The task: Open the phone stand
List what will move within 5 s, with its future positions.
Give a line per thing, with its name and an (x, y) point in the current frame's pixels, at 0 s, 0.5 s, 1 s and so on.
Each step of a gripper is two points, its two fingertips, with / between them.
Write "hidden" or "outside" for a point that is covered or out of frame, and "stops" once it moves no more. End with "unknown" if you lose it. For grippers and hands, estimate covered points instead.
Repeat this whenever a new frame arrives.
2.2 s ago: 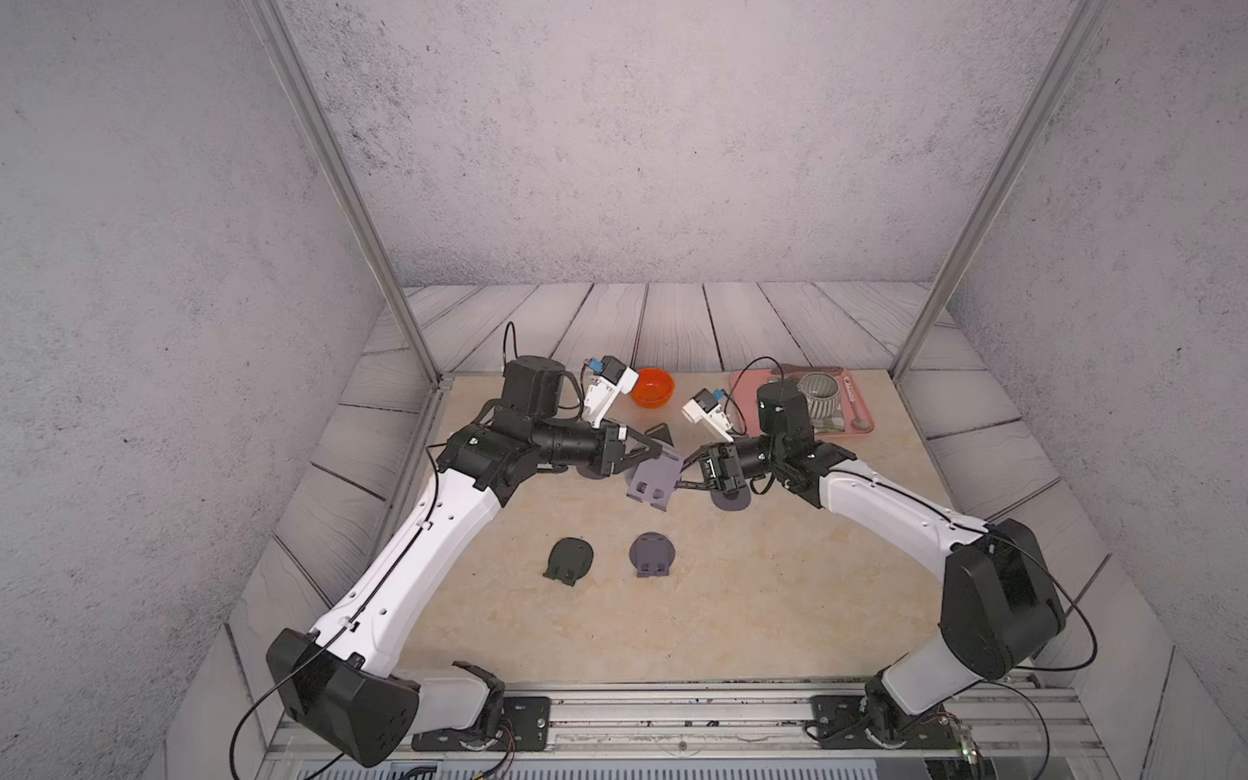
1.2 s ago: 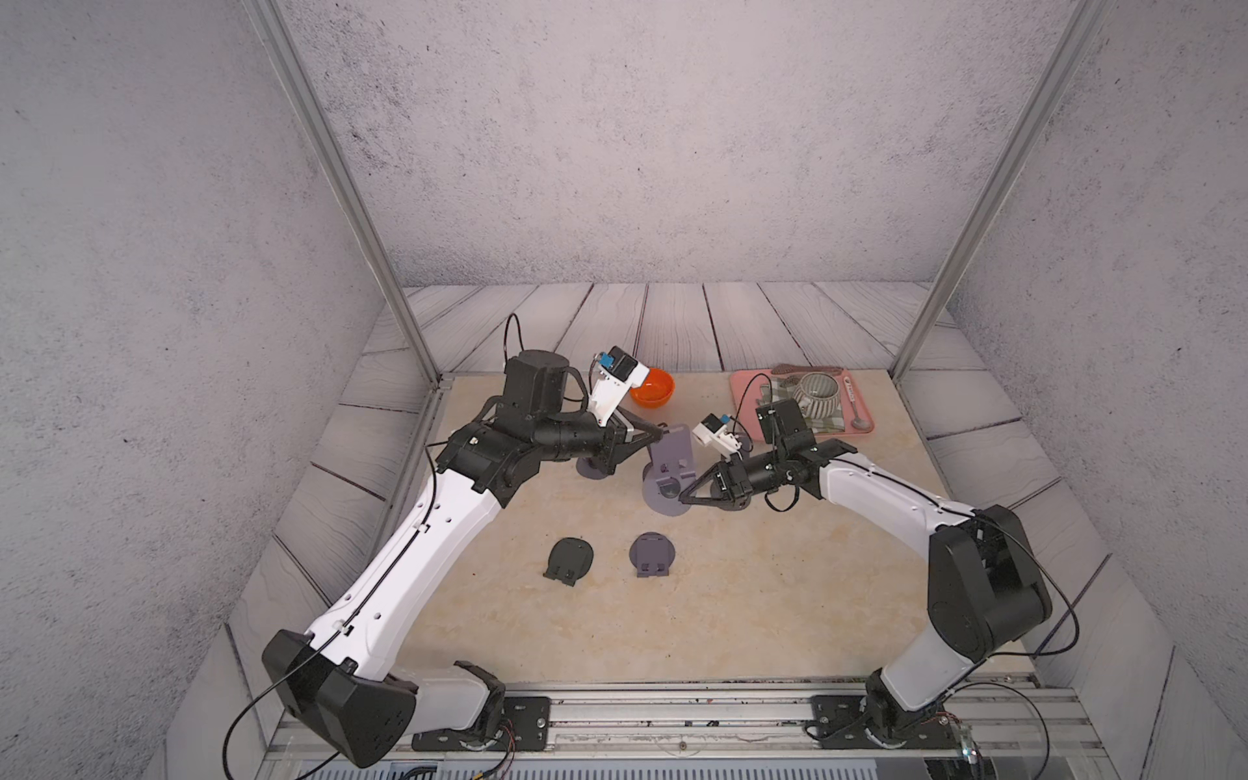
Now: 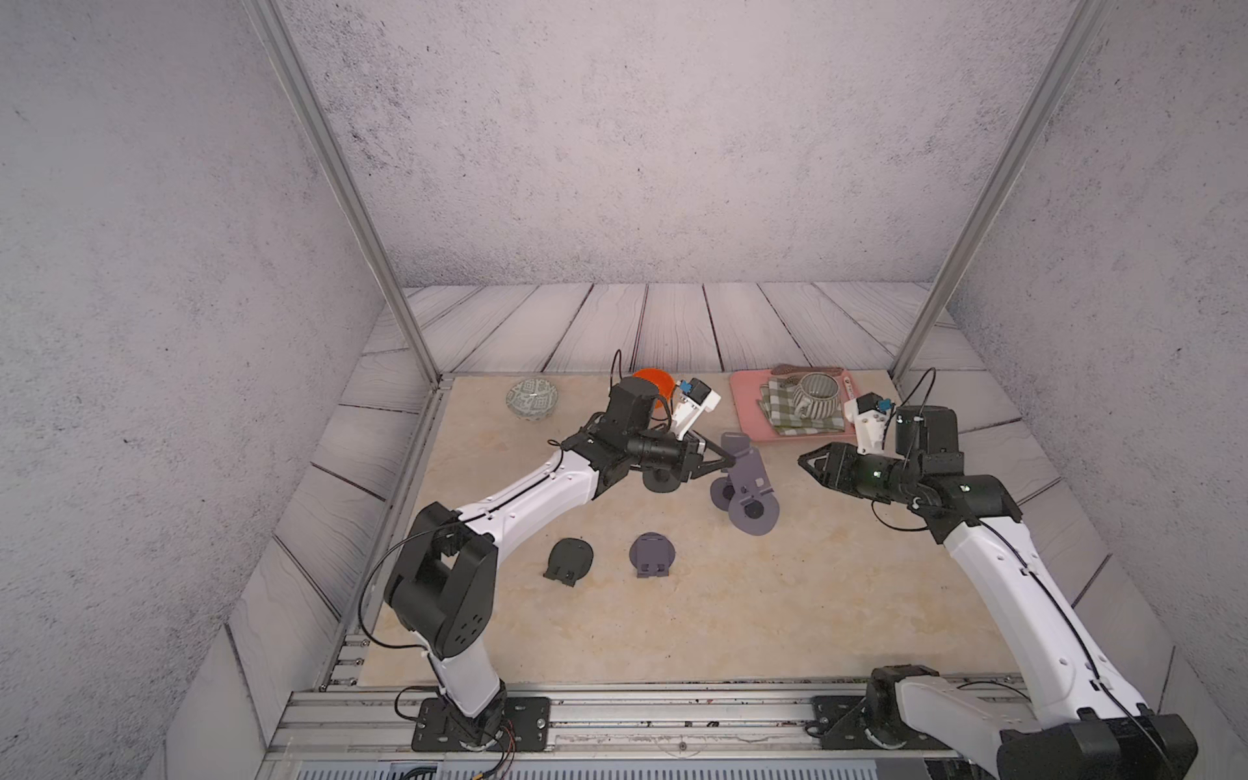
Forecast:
purple phone stand: (751, 489) (742, 508) (735, 526) (702, 507) (684, 497) stops
robot's left gripper: (733, 458)/(733, 458) (732, 479)/(732, 479) (732, 497)/(733, 497) (716, 485)/(732, 496) (712, 471)/(727, 481) (658, 460)/(680, 468) (628, 526)/(651, 527) (629, 536)/(650, 536) (640, 535)/(659, 535) (647, 537)/(663, 536) (657, 544)/(659, 543)
robot's right gripper: (801, 459)/(815, 464) (796, 469)/(810, 475) (794, 467)/(807, 473) (793, 465)/(806, 471) (793, 464)/(806, 470) (789, 463)/(802, 469) (763, 475)/(774, 479) (730, 517)/(740, 519) (723, 521)/(733, 523) stops

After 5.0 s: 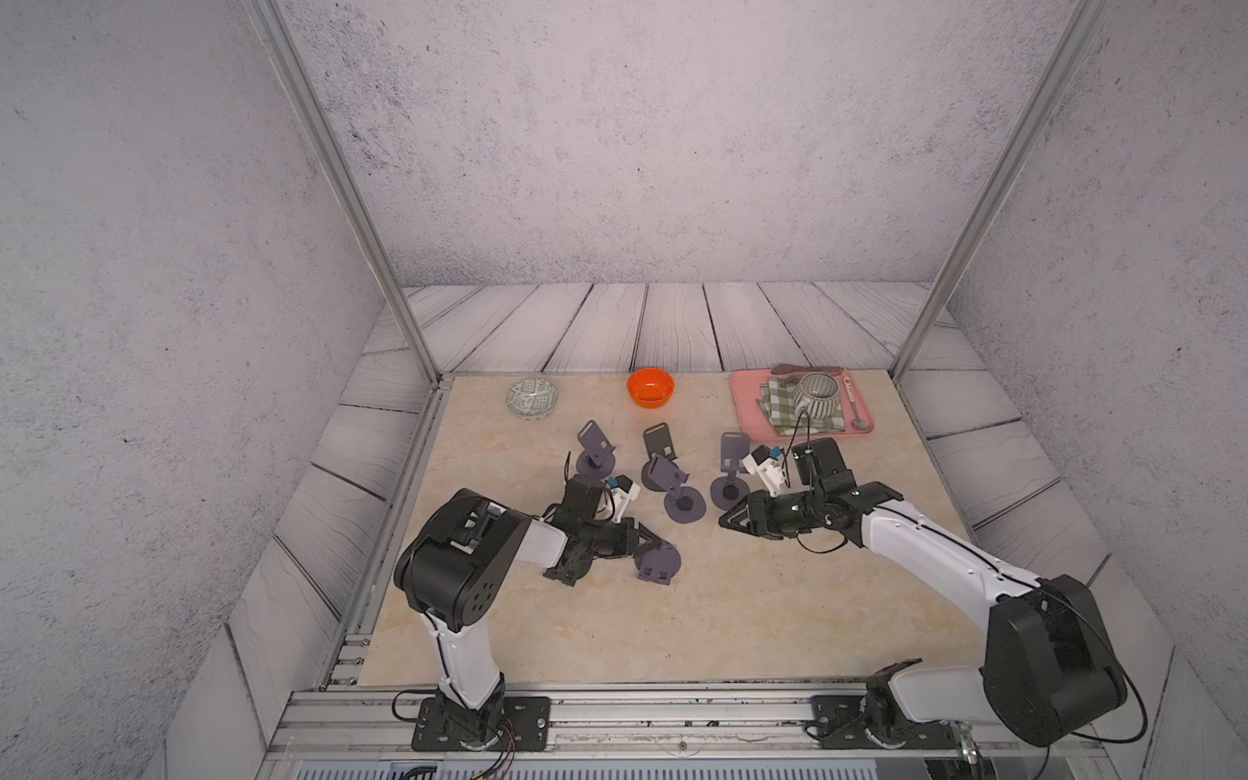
purple phone stand: (659, 562) (662, 540) (663, 509) (662, 500) (660, 498) (657, 496) (654, 497) (653, 504) (653, 512) (650, 509) (642, 493)
robot's left gripper: (657, 544)/(659, 543) (660, 536)/(660, 536) (658, 470)/(659, 470) (655, 468)/(655, 468) (654, 466)/(654, 466) (654, 465)/(654, 465) (652, 461)/(653, 461) (658, 474)/(659, 474) (663, 484)/(663, 484) (662, 472)/(662, 472) (647, 449)/(647, 449)
robot's right gripper: (720, 522)/(731, 524) (719, 520)/(730, 523) (706, 514)/(715, 515) (689, 503)/(697, 504) (679, 505)/(686, 506) (667, 504)/(673, 504) (667, 498)/(667, 498) (673, 507)/(673, 507) (676, 514)/(676, 514) (671, 514)/(671, 514) (661, 500)/(661, 500)

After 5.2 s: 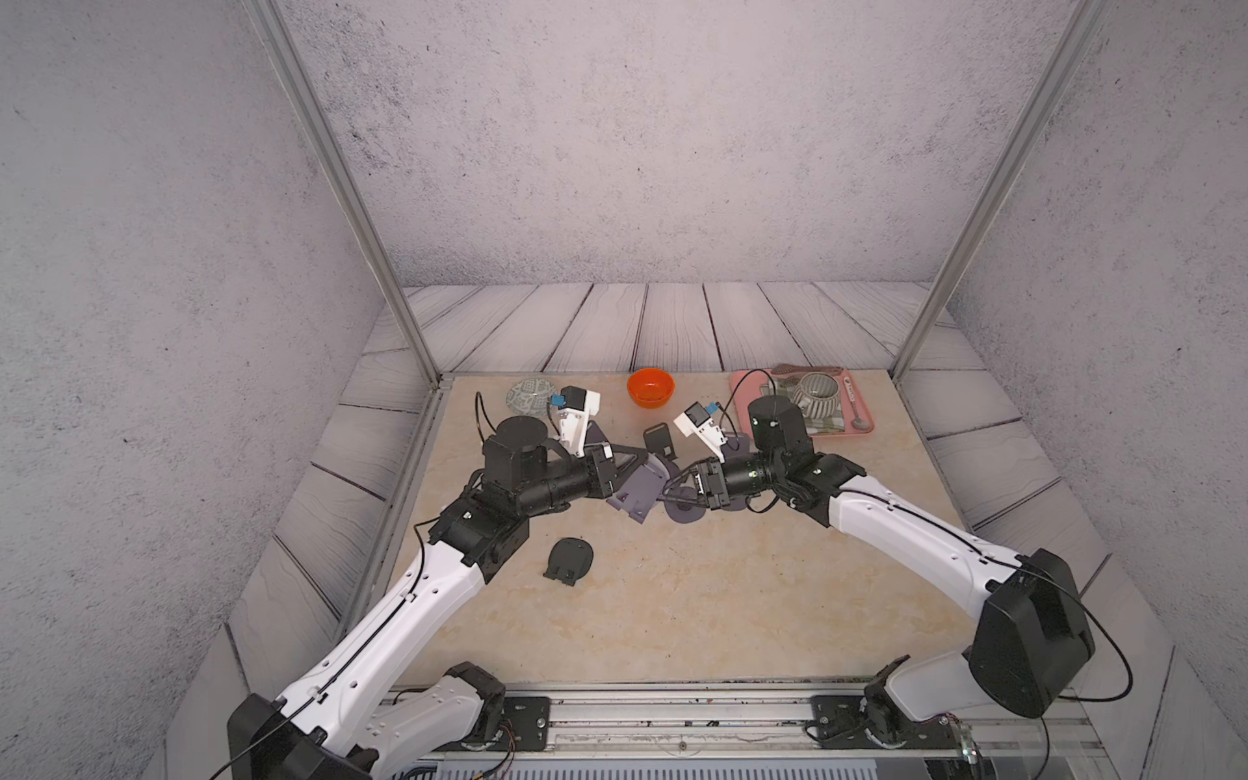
purple phone stand: (640, 487) (633, 491) (632, 491) (653, 499) (671, 504) (671, 501) (671, 501) (671, 506) (668, 506) (663, 497) (656, 481)
robot's left gripper: (641, 450)/(641, 450) (621, 458)/(622, 458) (619, 462)/(621, 462) (613, 434)/(632, 435) (643, 475)/(654, 480) (649, 493)/(658, 497) (659, 481)/(668, 485) (669, 484)/(676, 487) (674, 496)/(674, 496) (666, 467)/(666, 467) (654, 438)/(654, 438)
robot's right gripper: (657, 496)/(657, 496) (649, 493)/(649, 493) (653, 488)/(653, 488) (684, 488)/(684, 488) (691, 498)/(691, 498) (690, 494)/(690, 494) (689, 496)/(688, 496) (689, 500)/(689, 500) (689, 505)/(689, 505) (681, 503)/(681, 503) (669, 509)/(669, 509)

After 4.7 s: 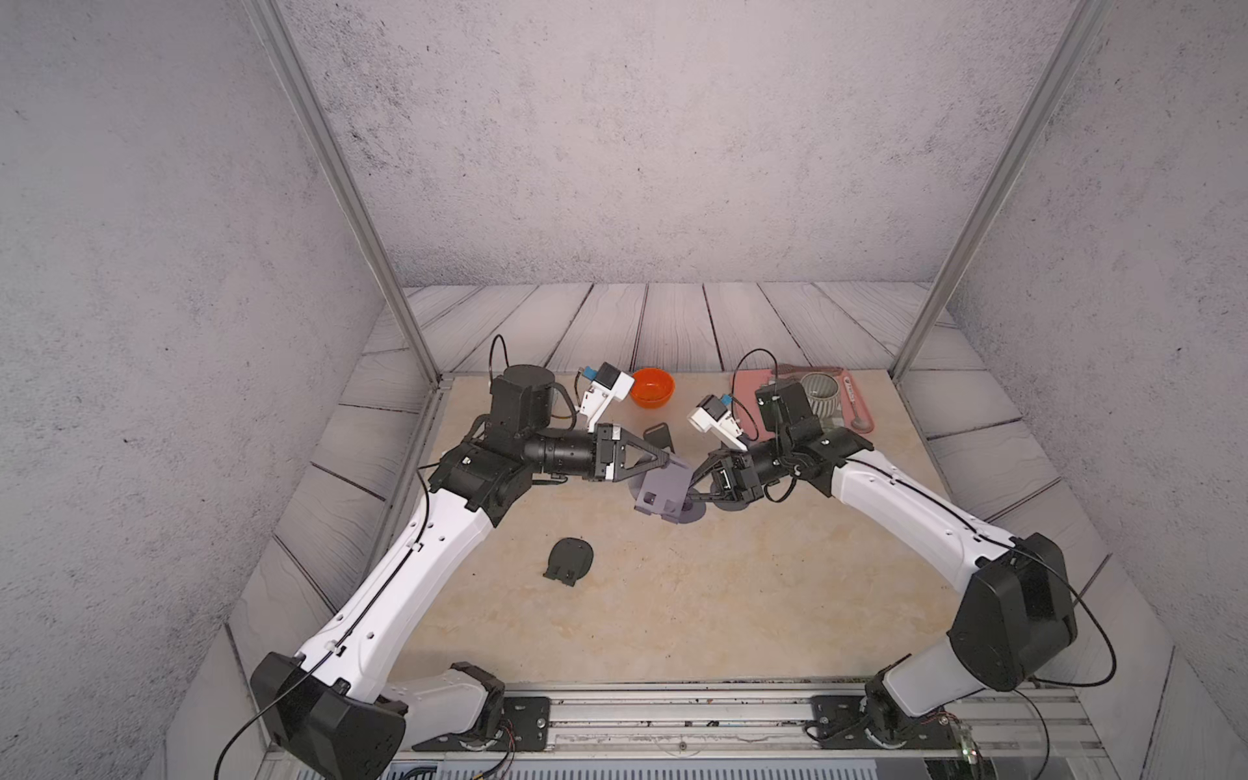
purple phone stand: (661, 486) (653, 478) (657, 482) (660, 482) (659, 496) (655, 508) (649, 510) (643, 512) (618, 508) (604, 505) (603, 505)
robot's left gripper: (664, 453)/(664, 453) (636, 434)/(636, 434) (661, 454)/(661, 454) (660, 455)/(660, 456) (660, 460)/(660, 460) (649, 484)/(649, 484) (647, 485)/(647, 485) (631, 488)/(647, 491) (624, 466)/(647, 470) (596, 475)/(621, 476) (564, 492)/(588, 493)
robot's right gripper: (677, 502)/(677, 502) (669, 511)/(669, 511) (667, 505)/(667, 505) (672, 504)/(673, 504) (695, 486)/(697, 489) (722, 463)/(726, 467) (727, 460)/(731, 464) stops

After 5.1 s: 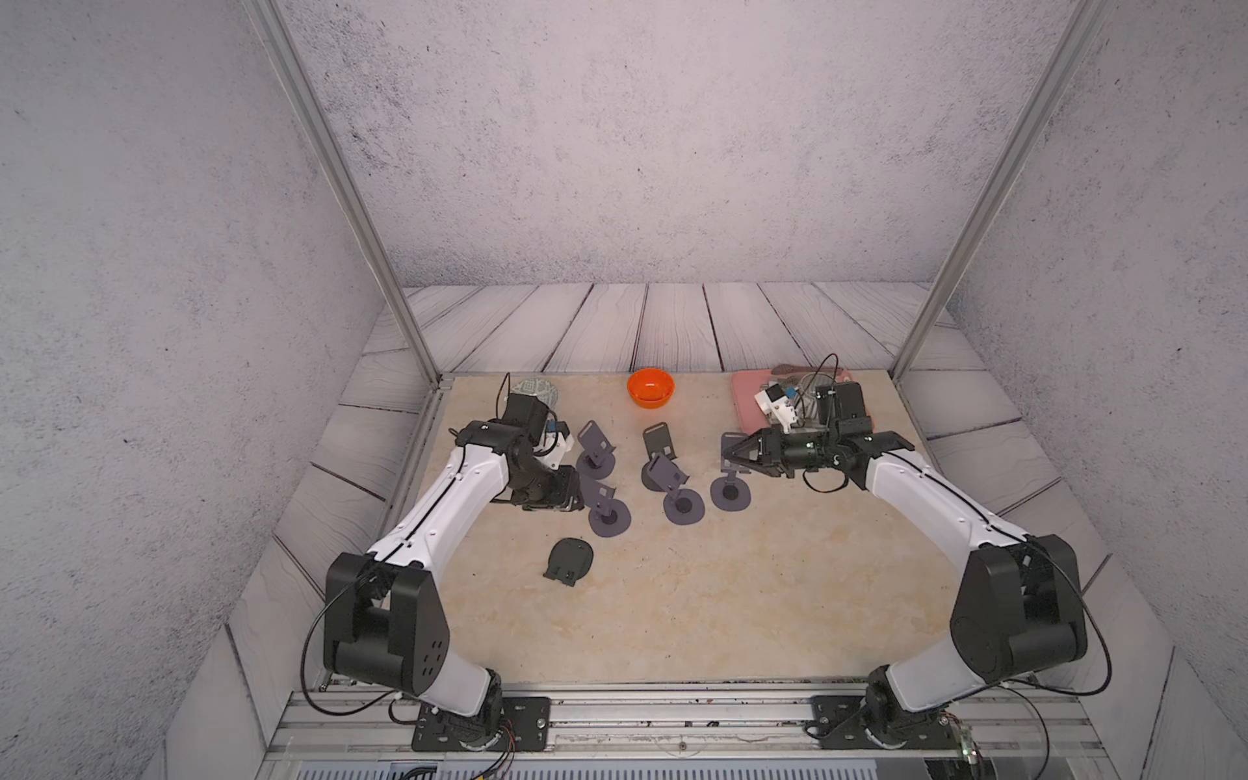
dark grey phone stand: (569, 560) (569, 560) (571, 560) (580, 564) (592, 565) (595, 565) (595, 565) (595, 565) (602, 567) (606, 558) (600, 578)
robot's left gripper: (561, 505)/(583, 505) (547, 551)/(572, 545) (557, 549)/(580, 542) (562, 562)/(583, 553) (583, 571)/(603, 562) (571, 575)/(593, 563) (576, 564)/(598, 554) (577, 560)/(598, 551) (586, 557)/(599, 552) (602, 542)/(603, 541) (596, 560)/(597, 560)
robot's right gripper: (726, 453)/(729, 456) (725, 452)/(728, 455) (721, 454)/(724, 457) (718, 459)/(721, 462) (717, 462)/(720, 465) (715, 465)/(719, 469) stops

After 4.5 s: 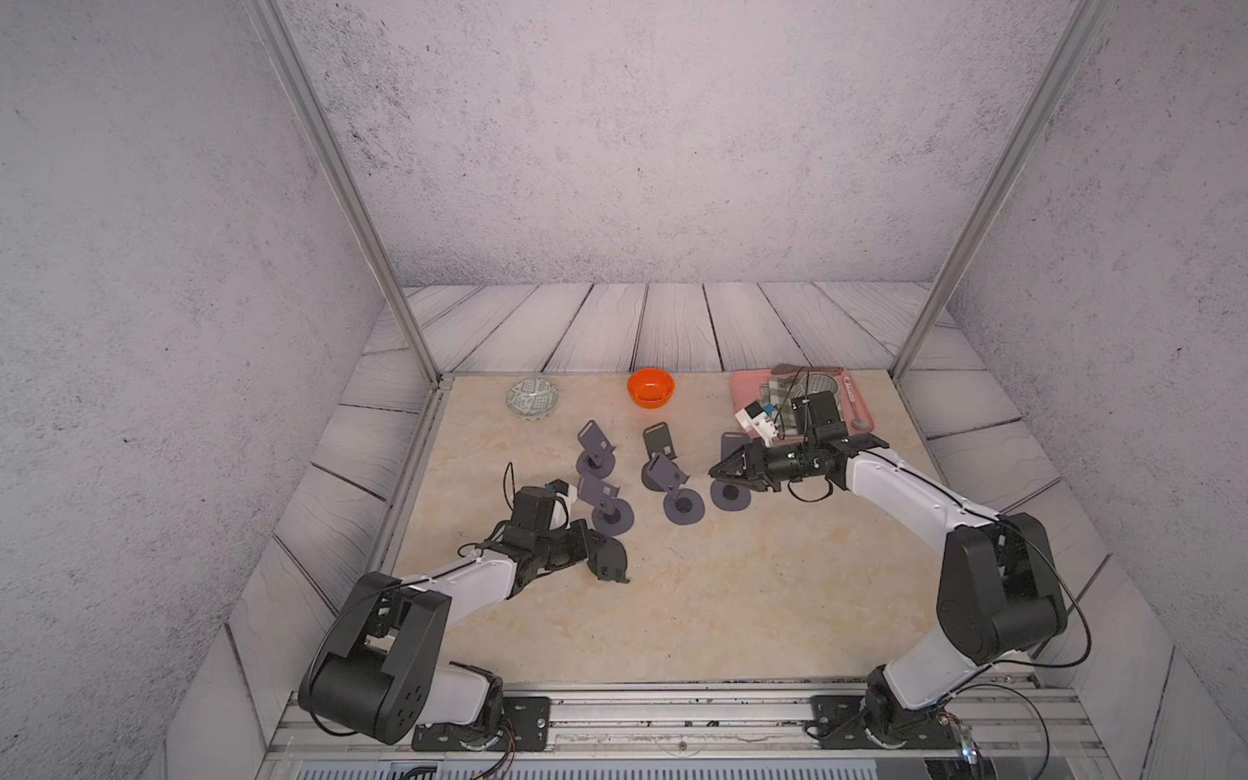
dark grey phone stand: (606, 558) (599, 580) (635, 525) (650, 495) (649, 488) (649, 484) (648, 484) (645, 484) (643, 490) (642, 505) (643, 503)
robot's left gripper: (602, 542)/(603, 541) (597, 561)/(598, 561) (634, 471)/(634, 471) (643, 468)/(643, 468) (640, 461)/(640, 461) (637, 456)/(637, 456) (636, 457)/(637, 457) (636, 457)/(636, 456) (636, 464)/(636, 464) (643, 479)/(647, 478) (647, 479)/(647, 479)
robot's right gripper: (710, 473)/(714, 477) (711, 473)/(715, 476) (685, 497)/(690, 500) (678, 487)/(682, 490) (687, 486)/(690, 489) (685, 479)/(688, 482) (668, 488)/(670, 490) (655, 483)/(657, 485) (655, 489)/(655, 489) (657, 500)/(657, 500) (658, 501)/(658, 501)

